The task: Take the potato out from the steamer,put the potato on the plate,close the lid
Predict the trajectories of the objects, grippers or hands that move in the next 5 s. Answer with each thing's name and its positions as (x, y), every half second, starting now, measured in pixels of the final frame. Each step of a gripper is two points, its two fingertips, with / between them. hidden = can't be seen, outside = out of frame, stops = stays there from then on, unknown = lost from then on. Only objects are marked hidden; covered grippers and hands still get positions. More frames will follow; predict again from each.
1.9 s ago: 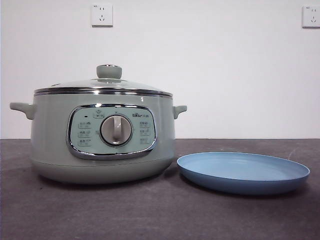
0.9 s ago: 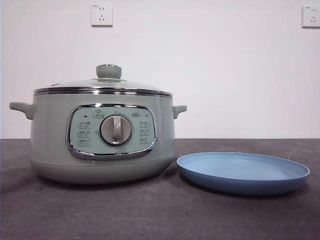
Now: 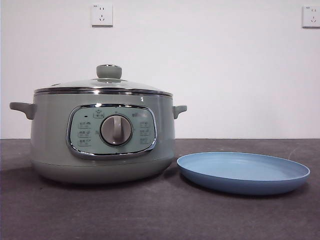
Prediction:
glass lid with knob: (103, 84) (103, 84) (103, 84) (103, 84) (103, 84) (103, 84) (102, 80) (100, 10) hidden hidden hidden
left gripper: outside outside outside (94, 52)/(126, 36) (96, 68)/(127, 58) (100, 80)/(124, 76) (99, 73)/(120, 72) outside outside outside outside
right gripper: outside outside outside outside outside outside outside outside outside (87, 29)/(128, 54) (90, 94)/(130, 104)

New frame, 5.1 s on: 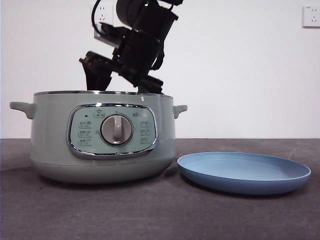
glass lid with knob: hidden hidden hidden hidden hidden hidden hidden (101, 27) (110, 71) (103, 84) (103, 84)
orange-brown potato: hidden hidden (194, 7) (225, 38) (238, 149) (238, 160) (243, 160) stops
left gripper: outside outside outside outside outside outside outside outside (107, 58)/(129, 58) (101, 79)/(122, 78) (101, 79)/(122, 78)
right gripper: (91, 111)/(131, 117) (94, 123)/(119, 122) outside (210, 38)/(239, 27) (219, 148)/(247, 140) (218, 155)/(249, 149) (232, 23)/(274, 35) outside outside outside outside

